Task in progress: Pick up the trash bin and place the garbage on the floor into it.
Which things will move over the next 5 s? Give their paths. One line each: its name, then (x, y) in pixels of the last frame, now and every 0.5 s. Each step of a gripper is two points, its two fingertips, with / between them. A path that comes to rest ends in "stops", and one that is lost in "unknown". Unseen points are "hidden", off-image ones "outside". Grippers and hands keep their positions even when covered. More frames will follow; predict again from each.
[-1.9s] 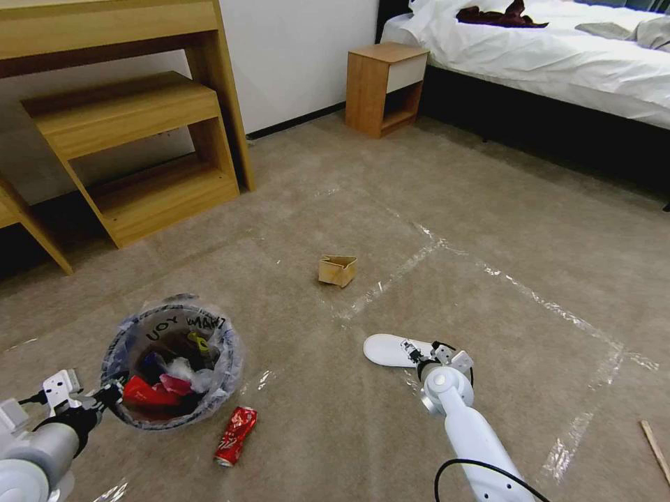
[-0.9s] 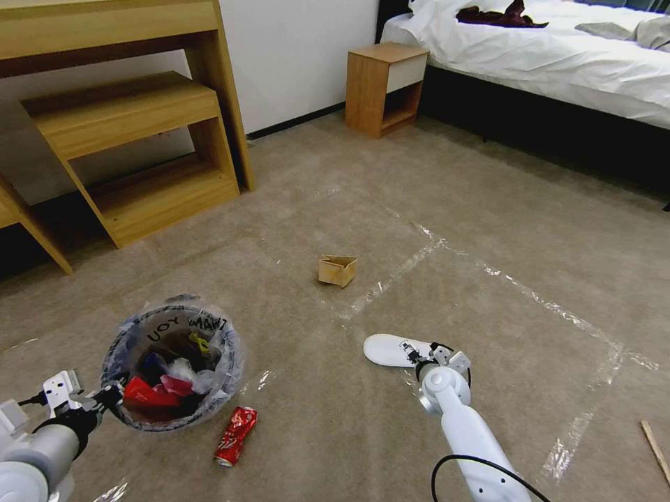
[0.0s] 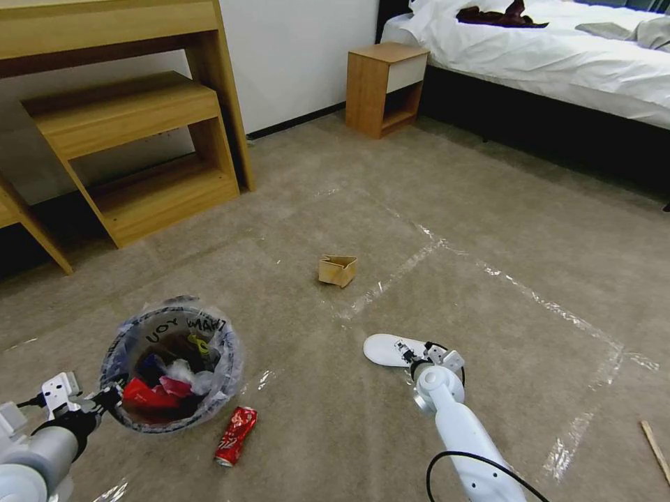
trash bin with plastic liner: (172, 365) (172, 366) (173, 369) (173, 371) (174, 371) (177, 371) (178, 371) (182, 368) (194, 363) (212, 369) (219, 376)
white slipper: (409, 352) (409, 352) (408, 352) (406, 350) (403, 346) (405, 343) (412, 337) (430, 305) (442, 241) (423, 196) (396, 199)
robot's left gripper: (126, 378)/(126, 378) (126, 379)/(126, 379) (127, 381)/(127, 381) (126, 383)/(126, 383) (128, 384)/(129, 384) (131, 385)/(132, 385) (131, 385)/(131, 385) (135, 382)/(136, 382) (148, 371)/(148, 370) (166, 377)/(166, 377) (175, 382)/(175, 381)
robot's right gripper: (419, 367)/(399, 341) (418, 364)/(398, 338) (417, 365)/(397, 339) (409, 360)/(390, 335) (401, 351)/(387, 334) (396, 345)/(395, 343) (400, 344)/(400, 343) (416, 312)/(416, 312) (424, 243)/(424, 243) (393, 211)/(393, 211) (370, 225)/(370, 225)

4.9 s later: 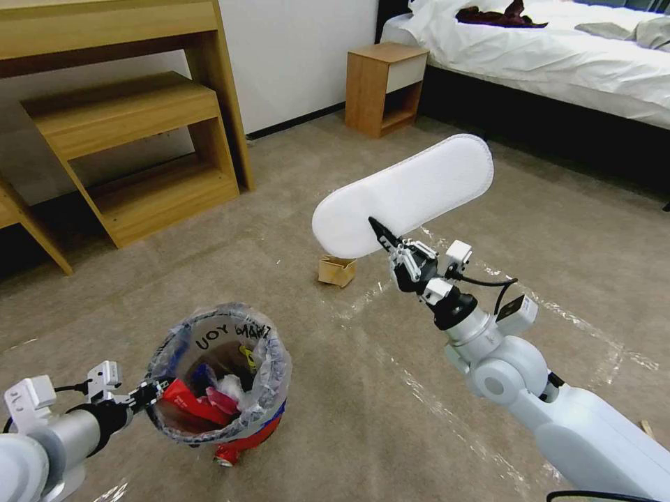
trash bin with plastic liner: (218, 376) (223, 375) (227, 372) (230, 369) (230, 366) (227, 366) (225, 364) (224, 363) stops
white slipper: (403, 196) (365, 214) (336, 236) (310, 257) (290, 272) (261, 278) (238, 285) (231, 302) (226, 314) (225, 319) (224, 350)
robot's left gripper: (173, 382)/(174, 382) (178, 380)/(178, 380) (184, 377)/(184, 376) (186, 371)/(186, 370) (184, 371)/(184, 371) (181, 369)/(181, 368) (179, 367)/(180, 367) stops
robot's right gripper: (373, 223)/(373, 223) (339, 241)/(338, 242) (312, 255)/(312, 255) (298, 289)/(298, 289) (278, 303)/(278, 303) (259, 302)/(258, 302) (239, 312)/(239, 312) (233, 328)/(233, 328) (235, 337)/(235, 337) (235, 340)/(235, 340) (228, 334)/(223, 351)

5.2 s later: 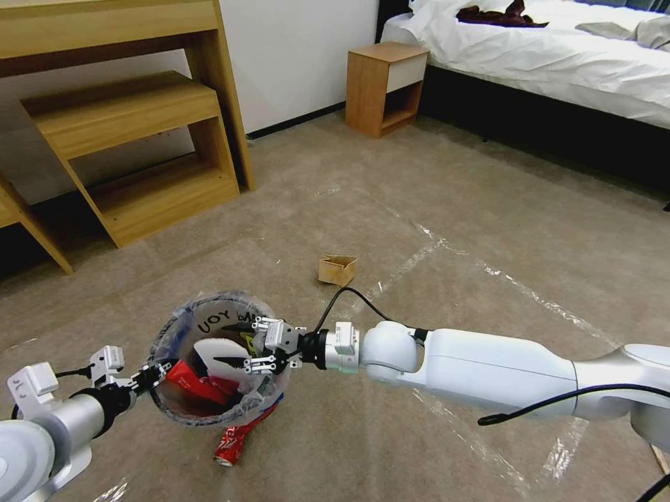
trash bin with plastic liner: (219, 360) (219, 360) (218, 359) (214, 355) (202, 353) (180, 350) (165, 349) (158, 346) stops
white slipper: (224, 362) (223, 370) (222, 374) (219, 374) (209, 372) (191, 371) (179, 370) (172, 367) stops
brown paper bag: (337, 271) (337, 271) (337, 271) (337, 271) (337, 271) (337, 271) (337, 271) (337, 271) (337, 276) (338, 293) (338, 306)
robot's left gripper: (176, 363)/(176, 363) (175, 365)/(176, 364) (174, 365)/(174, 365) (167, 360)/(167, 360) (157, 358)/(157, 358) (131, 354)/(131, 353) (117, 361)/(118, 361) (109, 358)/(109, 357) stops
robot's right gripper: (228, 329)/(220, 358) (233, 310)/(216, 366) (215, 224)/(181, 281) (359, 80)/(317, 99) (493, 105)/(453, 108) (546, 151)/(503, 150) (551, 180)/(501, 182) (551, 192)/(501, 194) (539, 208)/(490, 211) (530, 209)/(482, 212) (529, 210)/(481, 213)

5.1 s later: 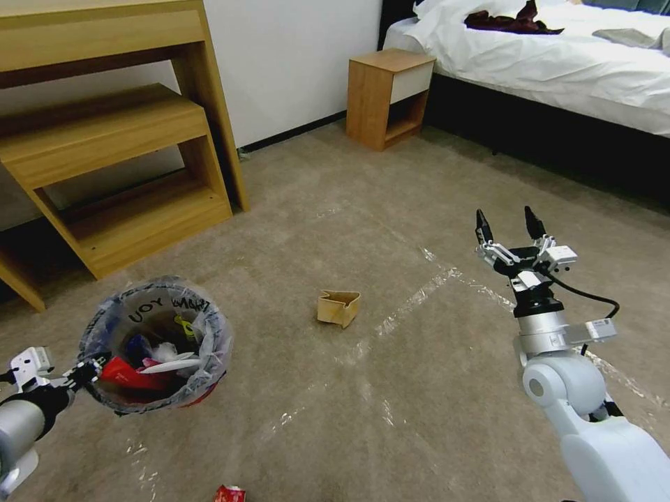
brown paper bag: (338, 309) (338, 326) (339, 344) (339, 355) stops
robot's left gripper: (108, 356)/(108, 356) (108, 356)/(108, 356) (106, 356)/(107, 356) (108, 358)/(109, 357) (109, 359)/(109, 359) (118, 356)/(119, 356) (119, 360)/(119, 360) (116, 366)/(117, 366) (113, 372)/(114, 372) stops
robot's right gripper: (529, 209)/(481, 213) (527, 210)/(479, 214) (523, 208)/(475, 212) (512, 210)/(465, 215) (502, 211)/(458, 213) (448, 248)/(411, 238) (413, 328)/(375, 316) (392, 332)/(357, 348) (355, 318)/(338, 353) (355, 325)/(346, 362) (355, 332)/(348, 367)

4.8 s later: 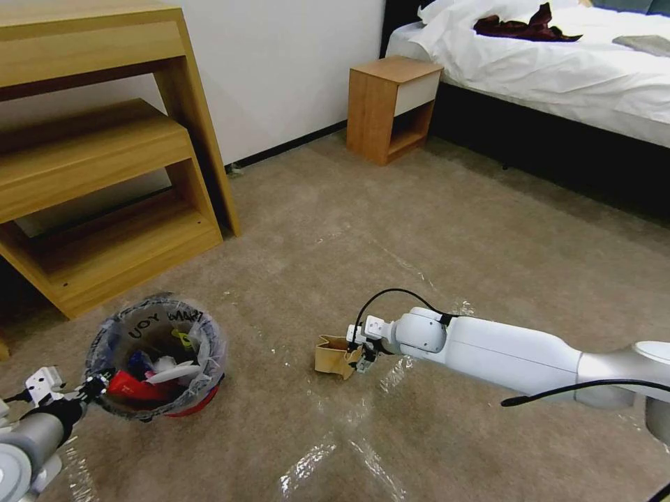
trash bin with plastic liner: (155, 357) (154, 358) (152, 359) (154, 359) (155, 358) (156, 353) (157, 348) (159, 347) stops
brown paper bag: (339, 357) (339, 357) (338, 357) (336, 357) (338, 359) (324, 323) (304, 273) (240, 267) (173, 285) (146, 311) (137, 336)
robot's left gripper: (113, 372)/(113, 372) (106, 374)/(106, 374) (107, 375)/(107, 375) (111, 376)/(111, 376) (111, 373)/(112, 373) (110, 368)/(110, 368) (113, 363)/(113, 363) (116, 363)/(116, 363) stops
robot's right gripper: (358, 328)/(350, 364) (340, 335)/(334, 370) (336, 334)/(330, 367) (335, 337)/(330, 359) (337, 350)/(336, 354) (339, 328)/(339, 329) (310, 260)/(310, 260) (246, 229)/(246, 229) (178, 264)/(178, 265) (165, 298)/(165, 299) (159, 321)/(159, 321)

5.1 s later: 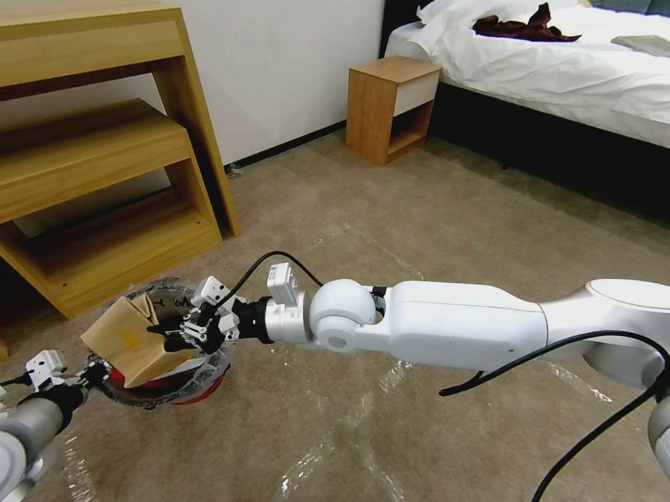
white slipper: (180, 367) (181, 372) (181, 375) stops
brown paper bag: (135, 341) (144, 350) (147, 357) (148, 348) (157, 341) (158, 335) (159, 330) (162, 333) (180, 342) stops
robot's right gripper: (156, 325)/(156, 326) (162, 337)/(162, 337) (162, 343)/(162, 344) (165, 336)/(165, 336) (171, 330)/(171, 330) (167, 320)/(167, 321) (171, 318)/(171, 319) (173, 311)/(166, 328) (180, 297)/(160, 339) (178, 286)/(152, 334) (173, 133)/(122, 158)

